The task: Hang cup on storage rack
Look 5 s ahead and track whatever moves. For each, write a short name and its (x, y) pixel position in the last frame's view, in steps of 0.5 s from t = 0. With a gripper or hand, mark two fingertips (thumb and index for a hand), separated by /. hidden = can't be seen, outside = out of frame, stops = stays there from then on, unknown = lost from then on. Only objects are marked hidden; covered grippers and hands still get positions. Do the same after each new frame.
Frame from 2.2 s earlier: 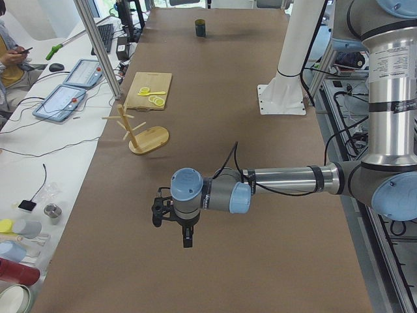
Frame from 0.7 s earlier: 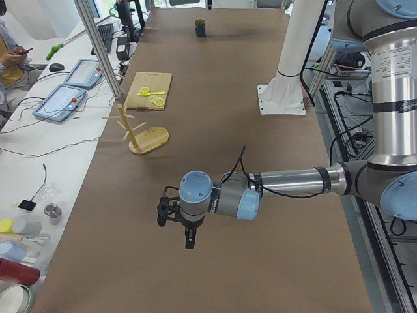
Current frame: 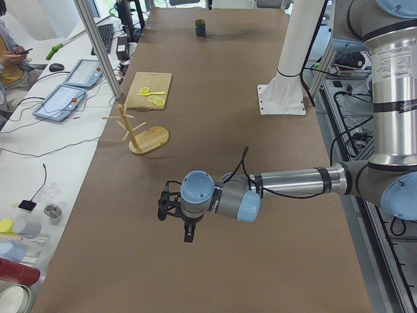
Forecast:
dark teal cup with yellow inside: (201, 28) (201, 28) (201, 28) (201, 28) (201, 28) (201, 28) (200, 28) (197, 29) (194, 30) (197, 39) (202, 54)
robot's left gripper: (188, 235)/(191, 211) (189, 236)/(192, 211) (190, 235)/(193, 210) (189, 234)/(193, 210) (188, 233)/(192, 209) (188, 233)/(192, 209) (188, 233)/(192, 209) (188, 233)/(192, 209) (187, 231)/(192, 207) (183, 226)/(189, 203) (183, 222)/(190, 199)
robot's right gripper: (210, 12)/(210, 8) (211, 13)/(211, 9) (211, 13)/(211, 9) (208, 13)/(208, 9) (198, 19)/(199, 15) (198, 23)/(199, 19) (200, 27)/(200, 24) (199, 27)/(199, 27) (195, 28)/(195, 28) (197, 38)/(197, 38) (202, 51)/(202, 51)

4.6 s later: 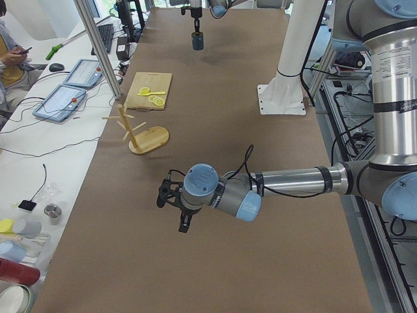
dark teal cup with yellow inside: (197, 41) (203, 57) (209, 73) (212, 79) (215, 85) (217, 90) stops
robot's left gripper: (183, 225)/(189, 202) (183, 222)/(190, 199) (184, 219)/(191, 196) (184, 218)/(191, 196) (185, 217)/(192, 195) (185, 216)/(192, 194) (183, 214)/(191, 192) (183, 197)/(192, 177) (184, 155)/(196, 138) (187, 121)/(200, 108) (200, 104)/(212, 94)
robot's right gripper: (198, 40)/(198, 40) (203, 55)/(203, 55) (209, 71)/(209, 71) (213, 78)/(213, 78) (214, 84)/(214, 84) (216, 86)/(215, 86) (216, 88)/(214, 84) (210, 80)/(209, 74) (201, 65)/(201, 60) (199, 55)/(199, 51) (198, 49)/(198, 44)

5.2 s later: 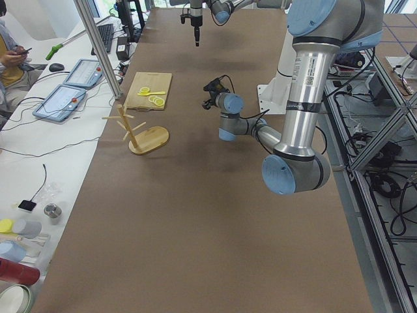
dark teal cup with yellow inside: (217, 92) (217, 92) (217, 92) (217, 92) (217, 92) (212, 86) (205, 79) (194, 76) (175, 82) (155, 89) (145, 88)
hand on the left: (18, 52)/(27, 55) (18, 52)/(27, 55) (18, 52)/(27, 55) (19, 53)/(28, 55) (19, 53)/(28, 55) (20, 56)/(29, 59) (22, 59)/(30, 63) (22, 60)/(29, 64) (17, 54)/(22, 56) (12, 47)/(16, 49) (23, 53)/(27, 57)
hand on the right: (20, 47)/(25, 51) (20, 47)/(25, 51) (20, 48)/(26, 52) (20, 48)/(26, 52) (20, 48)/(26, 52) (22, 51)/(27, 55) (23, 55)/(29, 59) (26, 58)/(30, 63) (29, 59)/(32, 64) (32, 59)/(34, 66) (35, 67)/(36, 73)
robot's left gripper: (205, 102)/(218, 93) (217, 100)/(228, 92) (218, 101)/(229, 94) (217, 100)/(227, 93) (219, 98)/(227, 92) (224, 92)/(227, 90) (220, 81)/(223, 79) (202, 78)/(204, 75) (180, 82)/(181, 78) (163, 88)/(163, 84) (155, 87)/(153, 83)
robot's right gripper: (197, 48)/(197, 43) (196, 44)/(196, 38) (196, 41)/(195, 36) (195, 42)/(195, 37) (195, 42)/(195, 37) (195, 42)/(195, 37) (195, 42)/(195, 36) (195, 39)/(194, 34) stops

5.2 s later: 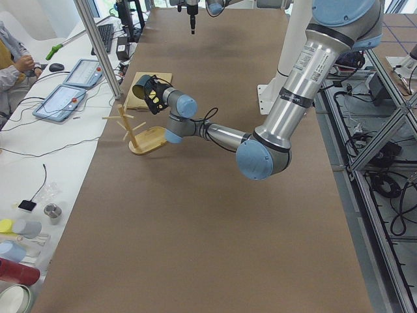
dark teal cup with yellow inside: (143, 87) (136, 87) (130, 87) (129, 91) (129, 96) (130, 100) (131, 102) stops
hand on the left: (29, 57)/(33, 61) outside outside outside (47, 61)/(50, 66) stops
robot's left gripper: (151, 85)/(150, 82) (144, 84)/(141, 81) (137, 87)/(135, 85) (135, 92)/(132, 91) (136, 96)/(132, 95) (138, 101)/(134, 100) (138, 104)/(135, 103) (139, 104)/(134, 103) (144, 108)/(135, 105) (155, 113)/(144, 104) (155, 122)/(152, 106)

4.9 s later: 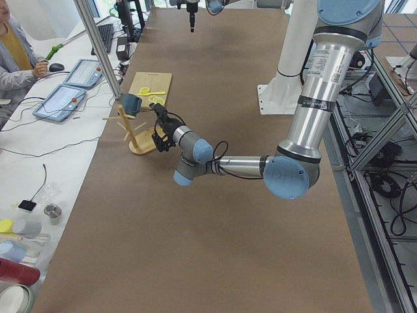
hand on the left: (46, 63)/(49, 67) (49, 63)/(53, 68) (52, 63)/(58, 69) (54, 63)/(60, 69) (57, 62)/(63, 67) (58, 62)/(64, 67) (57, 63)/(63, 67) (51, 58)/(56, 61) (30, 38)/(33, 38) (9, 19)/(11, 15) (7, 20)/(10, 16)
robot's left gripper: (156, 120)/(152, 105) (138, 130)/(143, 110) (113, 143)/(123, 123) (105, 166)/(116, 147) (105, 191)/(115, 169) (123, 204)/(129, 181) (139, 209)/(146, 186) (157, 219)/(163, 196) (172, 229)/(176, 207) (177, 232)/(181, 209) (181, 232)/(184, 209)
robot's right gripper: (192, 34)/(192, 29) (192, 34)/(192, 29) (192, 34)/(192, 29) (193, 34)/(193, 29) (193, 35)/(193, 30) (193, 35)/(193, 30) (193, 35)/(193, 29) (194, 33)/(194, 28) (195, 29)/(196, 24) (198, 20)/(198, 15) (202, 13)/(202, 7)

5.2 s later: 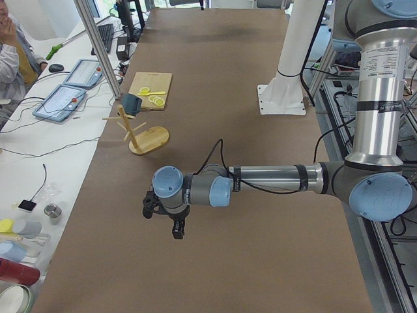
hand on the left: (8, 23)/(11, 19) (26, 39)/(29, 40) (43, 56)/(47, 59) (46, 58)/(50, 62) (49, 61)/(53, 65) stops
robot's left gripper: (182, 233)/(185, 210) (184, 236)/(187, 212) (182, 234)/(185, 211) (182, 229)/(185, 206) (189, 232)/(191, 209) stops

